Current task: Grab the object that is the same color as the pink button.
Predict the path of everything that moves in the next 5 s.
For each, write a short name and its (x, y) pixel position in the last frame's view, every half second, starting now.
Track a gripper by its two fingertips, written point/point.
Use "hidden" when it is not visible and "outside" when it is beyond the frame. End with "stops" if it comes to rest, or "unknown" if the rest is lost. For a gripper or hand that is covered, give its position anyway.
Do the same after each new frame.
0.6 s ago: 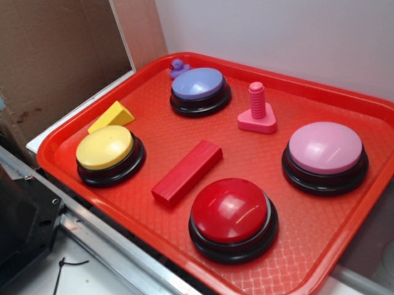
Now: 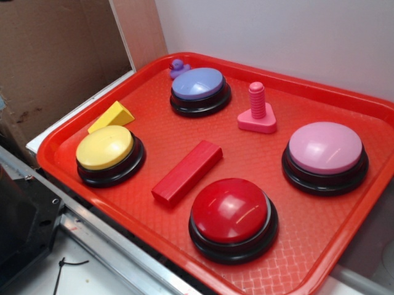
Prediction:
pink toy bolt: (257, 112) (257, 112) (257, 112) (257, 112) (257, 112) (259, 111) (263, 109) (265, 106) (266, 103) (230, 75) (170, 29)
robot's right gripper: outside outside outside (211, 6)/(243, 30) (213, 44)/(240, 68) (229, 72)/(253, 97) (238, 75)/(261, 100) (247, 87)/(267, 112) (255, 92)/(269, 107) (254, 93)/(266, 105) (148, 22)/(167, 25)

